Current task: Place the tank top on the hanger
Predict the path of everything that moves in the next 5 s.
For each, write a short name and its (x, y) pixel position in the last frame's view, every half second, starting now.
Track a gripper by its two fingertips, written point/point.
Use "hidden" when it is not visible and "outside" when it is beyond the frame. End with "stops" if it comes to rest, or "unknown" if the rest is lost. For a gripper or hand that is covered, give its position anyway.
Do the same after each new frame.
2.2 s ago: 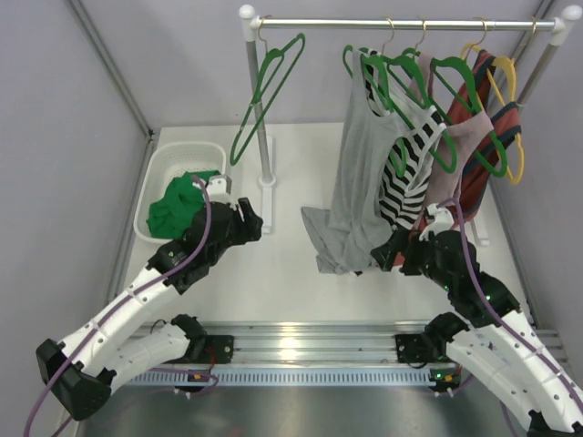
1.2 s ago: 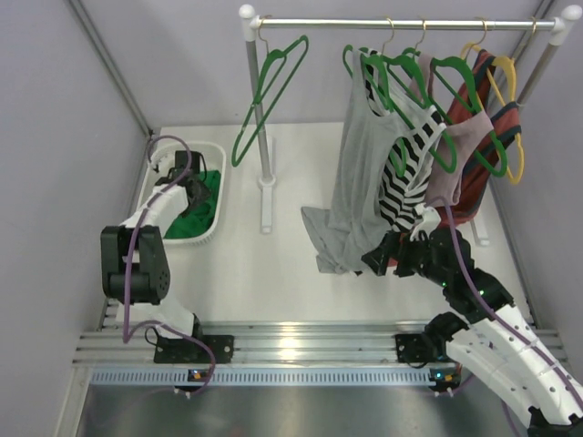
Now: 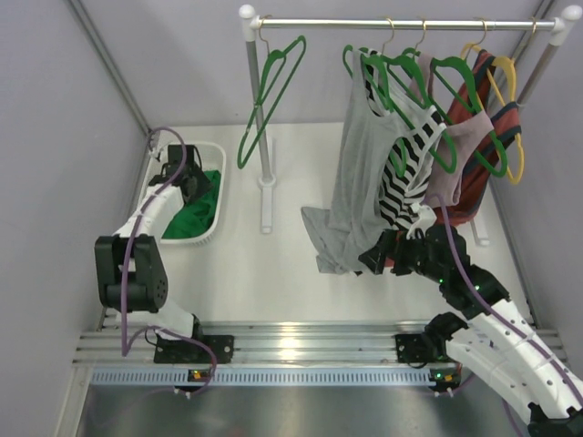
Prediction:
green tank top: (183, 206) (183, 206) (185, 198) (175, 189) (163, 189) (179, 183) (185, 189) (185, 194) (187, 194) (190, 195) (222, 197)
robot's left gripper: (196, 197)/(207, 189) (209, 205)/(211, 204) (184, 167)/(184, 167) (130, 107)/(130, 107) (116, 76)/(116, 76) (136, 88)/(136, 88) (135, 94)/(135, 94) (142, 99)/(142, 99) (145, 100)/(145, 100) (149, 103)/(149, 103) (151, 107)/(151, 107)
robot's right gripper: (360, 257)/(386, 254) (361, 256)/(386, 253) (360, 256)/(385, 253) (357, 243)/(382, 240) (353, 240)/(377, 235) (263, 238)/(290, 217) (220, 208)/(253, 186) (208, 229)/(239, 202) (203, 236)/(233, 210) (207, 210)/(212, 206) (257, 190)/(257, 190)

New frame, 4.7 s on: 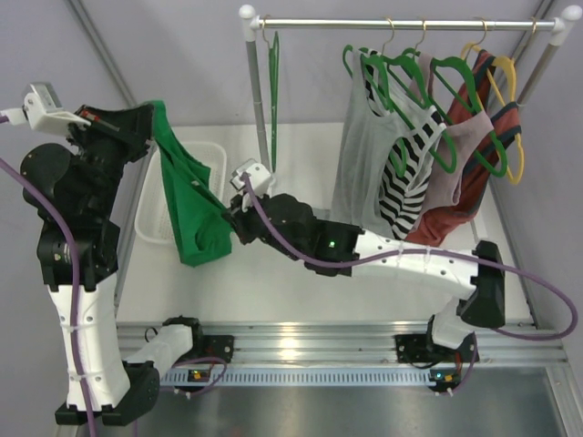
green tank top: (192, 196) (242, 198) (266, 224) (278, 261) (284, 264) stops
robot's left gripper: (148, 104)/(148, 104) (160, 107)/(160, 107) (194, 159)/(194, 159) (257, 250)/(257, 250) (255, 248)/(267, 240) (249, 237)/(262, 229) (242, 230)/(256, 224) stops
robot's right gripper: (224, 212)/(225, 212) (272, 160)/(272, 160) (292, 202)/(292, 202) (329, 271)/(329, 271) (336, 272)/(337, 272) (329, 274)/(348, 267) (320, 220)/(350, 211) (276, 102)/(316, 94) (268, 112)/(296, 103) (269, 111)/(288, 105) (278, 110)/(279, 110)

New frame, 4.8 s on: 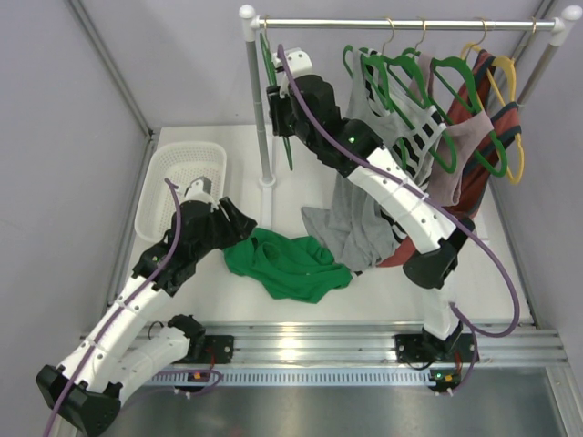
green plastic hanger: (276, 94) (280, 94) (286, 88) (298, 97) (324, 161) (341, 221) (343, 253) (341, 265) (333, 270) (327, 271) (321, 271)
robot's left gripper: (239, 228)/(254, 222) (239, 229)/(254, 224) (239, 229)/(254, 224) (240, 234)/(255, 228) (246, 248)/(261, 243) (256, 249)/(269, 247) (258, 247)/(259, 247) (260, 246)/(260, 246) (264, 244)/(264, 244) (260, 243)/(260, 243) (256, 239)/(256, 239)
robot's right gripper: (272, 113)/(282, 110) (282, 107)/(282, 107) (292, 97)/(293, 97) (306, 107)/(307, 107) (341, 175)/(341, 175) (360, 238)/(361, 238) (361, 260)/(361, 260) (360, 271)/(360, 271) (353, 278)/(353, 278) (347, 279)/(347, 279) (344, 279)/(344, 279)

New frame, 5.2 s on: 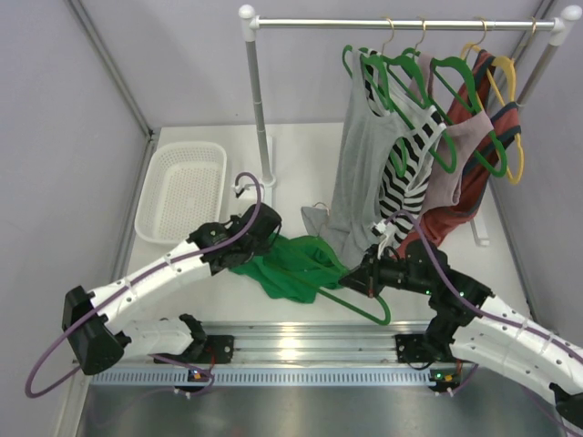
green plastic hanger: (318, 271) (317, 267) (310, 266) (295, 261) (286, 260) (285, 261) (283, 264) (283, 267) (286, 266) (284, 273) (283, 276)
robot's left gripper: (258, 240)/(258, 240) (258, 240)/(258, 240) (261, 236)/(261, 236) (264, 237)/(264, 237) (255, 234)/(263, 234) (266, 227)/(282, 231) (282, 227)/(298, 234) (290, 233)/(290, 233) (286, 235)/(286, 235) (287, 241)/(287, 241) (285, 244)/(285, 244)
robot's right gripper: (339, 279)/(339, 279) (339, 274)/(340, 274) (332, 274)/(333, 274) (314, 273)/(314, 273) (306, 271)/(306, 271) (305, 273)/(305, 273) (303, 277)/(304, 277) (303, 279)/(304, 279) (315, 265)/(327, 262) (317, 257)/(324, 257) (317, 269)/(333, 269)

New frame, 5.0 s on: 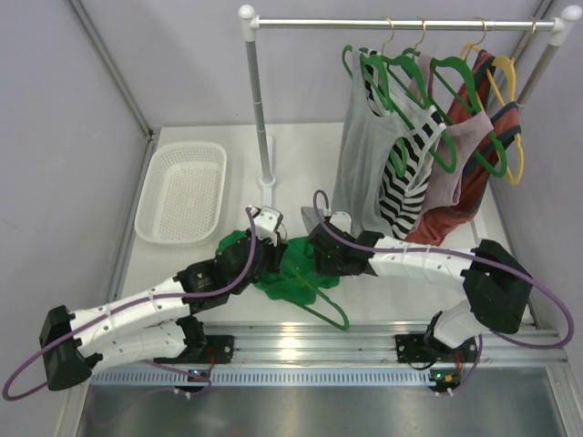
green plastic hanger: (283, 276) (282, 276) (285, 270) (286, 270) (286, 270) (286, 270) (286, 270) (283, 267) (280, 261) (278, 256) (278, 254)
robot's left gripper: (285, 244)/(285, 244) (284, 243)/(284, 243) (281, 240)/(281, 240) (282, 240)/(282, 240) (283, 240)/(283, 240) (283, 240)/(283, 240) (283, 240)/(283, 240) (272, 233)/(272, 233) (263, 227)/(263, 227) (257, 226)/(257, 226) (256, 222)/(256, 222)
robot's right gripper: (317, 269)/(332, 269) (323, 268)/(327, 268) (340, 277)/(342, 277) (315, 258)/(332, 259) (325, 264)/(329, 264) (325, 265)/(338, 265) (326, 266)/(333, 267) (344, 275)/(344, 275) (350, 272)/(350, 272) (354, 271)/(354, 271) (355, 271)/(355, 271)

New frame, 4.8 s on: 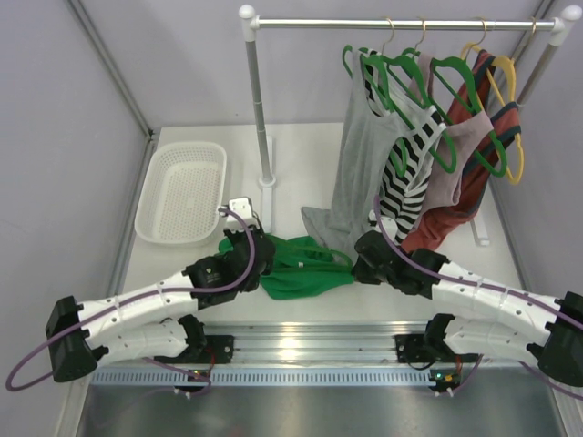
green tank top: (287, 265) (288, 264) (288, 263) (288, 261) (284, 259) (283, 247) (281, 242) (280, 246) (280, 251) stops
green plastic hanger: (278, 254) (278, 253) (278, 253) (276, 253) (275, 250) (275, 229) (271, 211) (269, 212) (273, 222) (278, 228) (283, 233)
robot's left gripper: (257, 223)/(257, 223) (256, 223)/(256, 223) (256, 222)/(256, 222) (257, 223)/(257, 223) (267, 219)/(267, 219) (268, 195)/(268, 195) (258, 164)/(258, 164) (261, 171)/(261, 171) (270, 181)/(270, 181) (279, 186)/(279, 186) (282, 187)/(282, 187)
robot's right gripper: (355, 271)/(355, 271) (357, 271)/(358, 271) (358, 264)/(358, 264) (357, 255)/(357, 255) (336, 235)/(336, 235) (316, 204)/(316, 204) (316, 178)/(318, 177) (318, 196)/(322, 195) (316, 224)/(332, 211) (296, 232)/(311, 215) (297, 228)/(298, 228)

